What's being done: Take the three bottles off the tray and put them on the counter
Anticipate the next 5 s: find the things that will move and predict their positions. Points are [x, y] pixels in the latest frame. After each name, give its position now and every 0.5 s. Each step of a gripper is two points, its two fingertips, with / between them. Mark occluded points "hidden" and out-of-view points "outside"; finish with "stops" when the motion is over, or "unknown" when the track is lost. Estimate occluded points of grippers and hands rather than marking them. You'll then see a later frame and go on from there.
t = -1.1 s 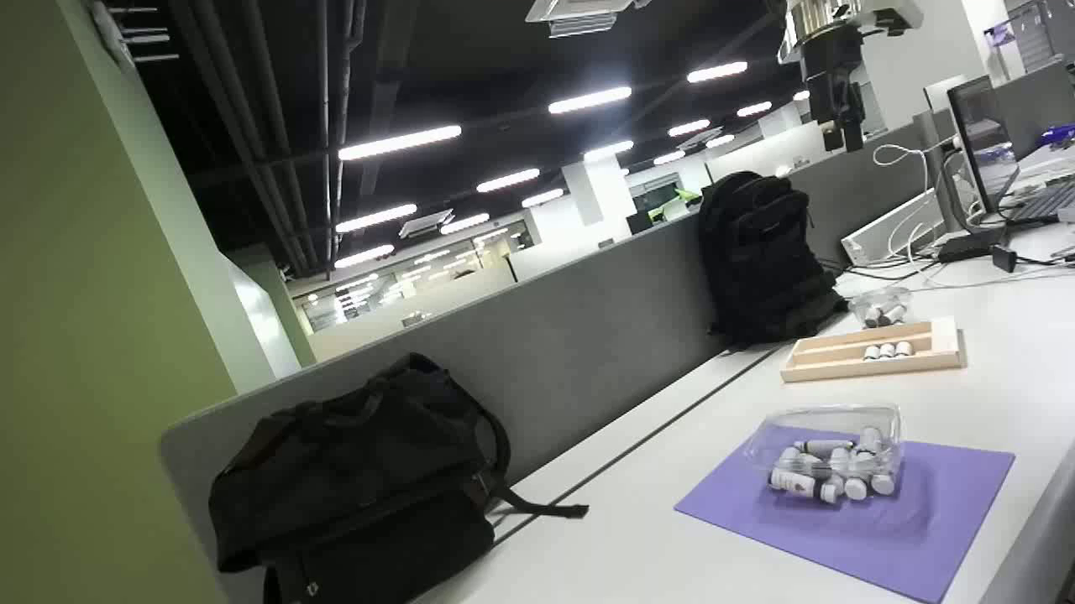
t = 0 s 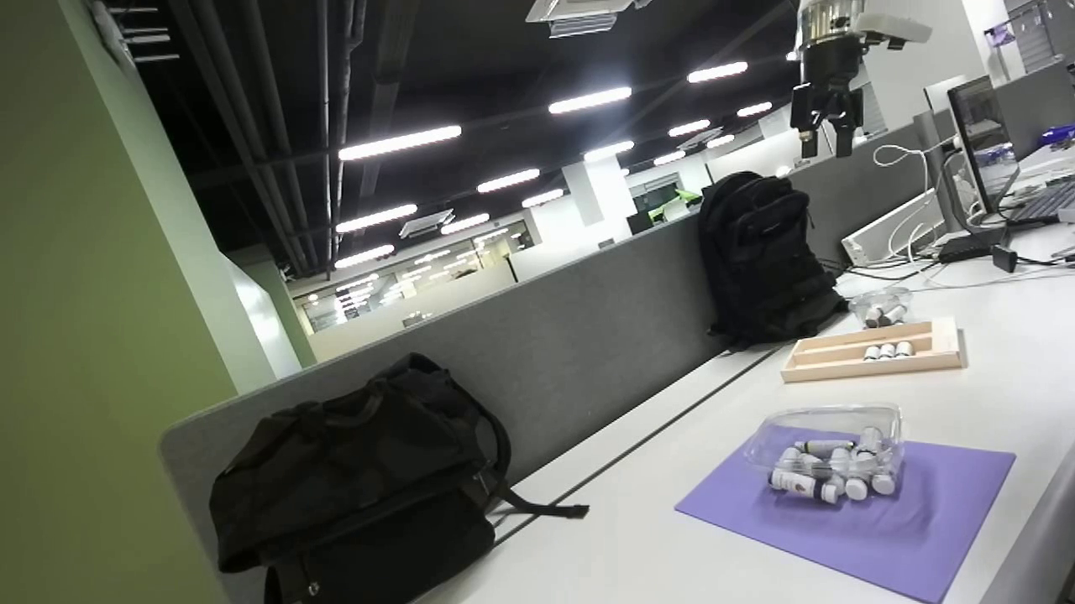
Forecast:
black two-finger gripper: [808, 156]/[845, 156] [804, 163]/[846, 164] [800, 170]/[848, 173] [794, 179]/[846, 183] [786, 190]/[842, 195] [789, 216]/[846, 220] [801, 242]/[858, 240] [807, 253]/[864, 250] [843, 300]/[900, 292] [856, 327]/[916, 319] [864, 346]/[926, 339]

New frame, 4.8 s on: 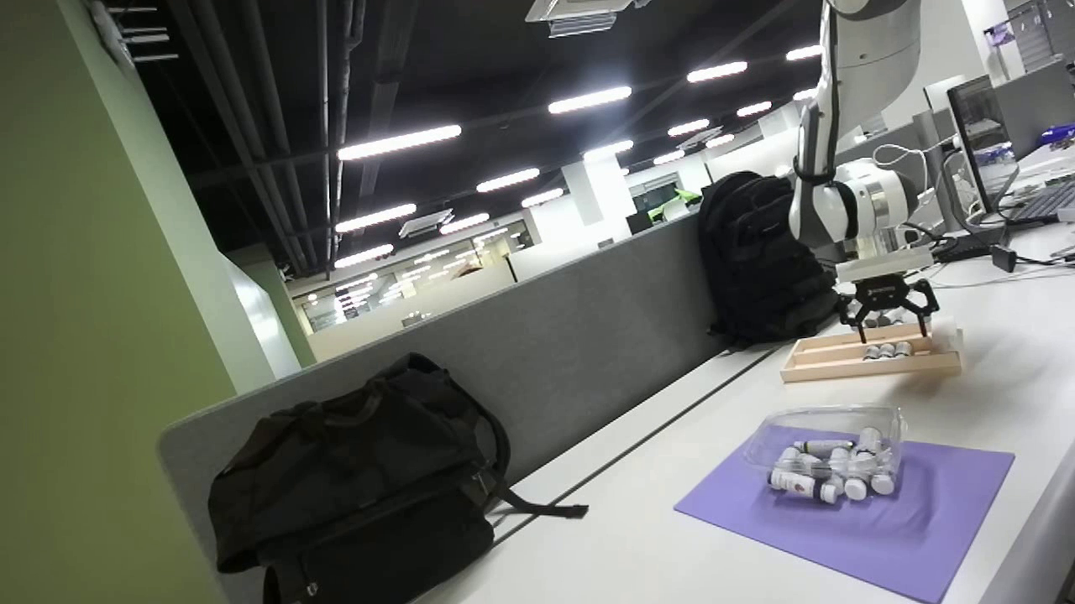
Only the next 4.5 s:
small white-capped bottle: [872, 352] [874, 351] [877, 350] [879, 348] [859, 331] [817, 296] [825, 347] [840, 384] [822, 394] [808, 399]
small white-capped bottle: [887, 351] [890, 350] [892, 350] [887, 355] [868, 345] [826, 313] [833, 361] [852, 394] stops
small white-capped bottle: [904, 349] [905, 348] [906, 347] [897, 347] [873, 333] [832, 299] [840, 349] [862, 384] stops
black two-finger gripper: [863, 342]/[925, 336] [865, 351]/[926, 345] [867, 359]/[925, 352] [871, 356]/[910, 351] [853, 339]/[885, 334] [811, 306]/[844, 301] [818, 359]/[852, 352] [831, 392]/[875, 384] [802, 375]/[854, 368] [781, 361]/[838, 356]

